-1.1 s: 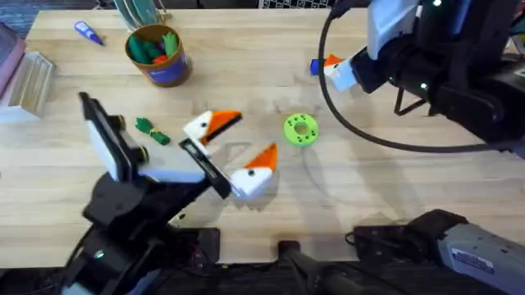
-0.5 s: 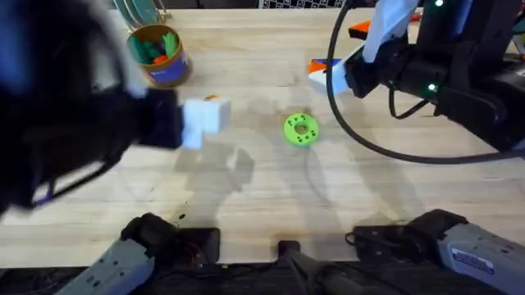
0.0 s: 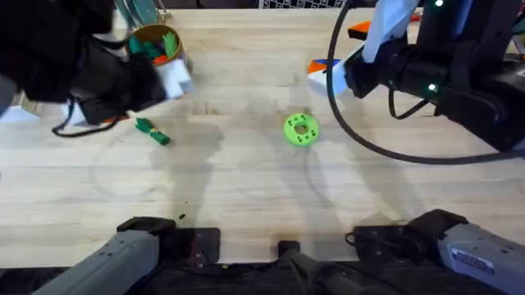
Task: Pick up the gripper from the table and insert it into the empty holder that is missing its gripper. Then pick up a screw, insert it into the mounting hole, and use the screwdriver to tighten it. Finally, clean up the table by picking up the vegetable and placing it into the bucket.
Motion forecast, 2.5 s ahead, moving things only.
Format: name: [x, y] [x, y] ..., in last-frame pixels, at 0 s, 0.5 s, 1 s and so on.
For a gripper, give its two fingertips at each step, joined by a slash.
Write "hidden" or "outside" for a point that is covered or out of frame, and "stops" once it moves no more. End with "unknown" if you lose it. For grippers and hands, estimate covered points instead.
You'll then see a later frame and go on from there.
green toy vegetable bundle: [153, 131] [153, 131] [153, 138] [136, 82] [148, 52] [157, 46]
robot's left gripper: [131, 115]/[178, 94] [129, 151]/[156, 122] [152, 134]/[152, 134] [134, 82]/[134, 82] [154, 36]/[154, 36] [143, 48]/[169, 25]

